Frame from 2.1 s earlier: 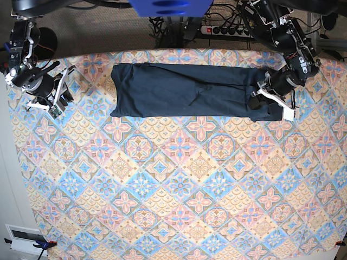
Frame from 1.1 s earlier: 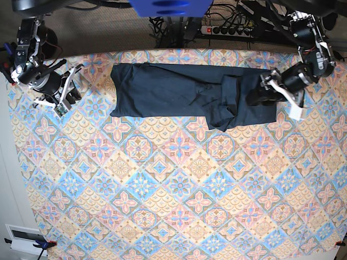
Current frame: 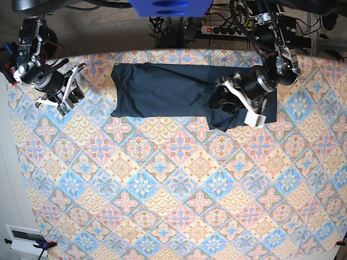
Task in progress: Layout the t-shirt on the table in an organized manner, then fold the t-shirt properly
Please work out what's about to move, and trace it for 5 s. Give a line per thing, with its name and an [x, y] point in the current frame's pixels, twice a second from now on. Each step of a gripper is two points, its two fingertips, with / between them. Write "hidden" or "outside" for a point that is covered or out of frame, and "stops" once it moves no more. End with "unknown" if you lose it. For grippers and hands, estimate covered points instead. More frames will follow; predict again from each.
robot's left gripper: [221, 107]/[209, 103] [238, 91]/[229, 90] [225, 91]/[218, 90] [219, 85]/[219, 85] [222, 78]/[221, 78] [238, 88]/[237, 88] [215, 76]/[215, 75] [240, 95]/[226, 90] [270, 96]/[257, 95] stops
robot's right gripper: [80, 92]/[76, 95] [80, 92]/[76, 95] [80, 92]/[76, 95] [80, 92]/[75, 95] [80, 92]/[75, 95] [76, 93]/[72, 96] [77, 93]/[73, 96] [98, 91]/[86, 100] [119, 84]/[108, 92] [128, 79]/[117, 85] [130, 88]/[125, 91]

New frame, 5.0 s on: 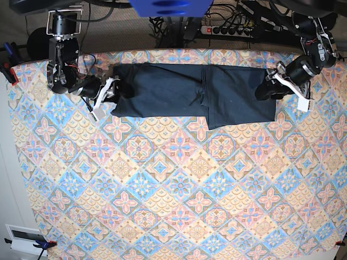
dark blue t-shirt: [195, 93] [168, 103] [162, 112] [175, 107] [183, 105] [186, 105] [187, 104] [189, 102] [189, 98] [185, 101] [182, 106]
robot's left gripper: [270, 97]/[257, 97] [275, 99]/[262, 99] [271, 96]/[258, 96] [269, 95]/[255, 95] [269, 95]/[255, 96] [265, 94]/[252, 95] [238, 98]/[229, 96] [214, 101]/[206, 97] [212, 92]/[204, 89] [206, 79]/[198, 75] [224, 97]/[216, 94]
robot's right gripper: [132, 88]/[125, 92] [96, 113]/[96, 114] [104, 132]/[103, 133] [168, 120]/[167, 121] [202, 101]/[201, 103] [207, 85]/[205, 94] [195, 117]/[191, 128] [184, 100]/[183, 102] [178, 122]/[177, 124] [178, 139]/[177, 141] [165, 127]/[164, 129]

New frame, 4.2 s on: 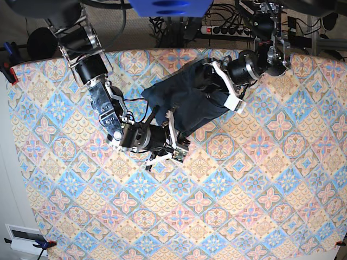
dark blue t-shirt: [187, 97] [184, 103] [180, 108] [177, 113] [177, 113] [175, 114] [131, 130] [113, 137] [112, 137] [107, 140] [102, 142]
robot's left gripper: [203, 89]/[195, 84] [220, 80]/[212, 75] [219, 112]/[212, 108] [203, 155]/[195, 153] [265, 138]/[259, 139] [271, 123]/[265, 125] [271, 124]/[264, 125] [271, 124]/[264, 125] [271, 125]/[264, 126] stops
robot's right gripper: [182, 135]/[181, 137] [184, 127]/[183, 128] [154, 116]/[153, 118] [149, 120]/[148, 122] [194, 104]/[194, 106] [199, 107]/[199, 109] [147, 135]/[146, 137] [135, 153]/[134, 155] [134, 120]/[133, 121] [135, 110]/[134, 112] [120, 114]/[118, 116]

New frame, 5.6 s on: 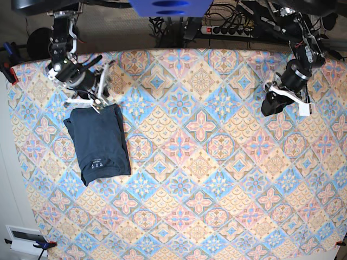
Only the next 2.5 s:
robot's left gripper: [270, 113]/[263, 114] [299, 66]/[294, 67] [298, 6]/[298, 6] outside [228, 3]/[228, 3] [206, 16]/[206, 16]
robot's right gripper: [105, 93]/[103, 94] [64, 60]/[64, 60] outside [106, 1]/[106, 1] [115, 6]/[115, 6] [114, 5]/[114, 5]

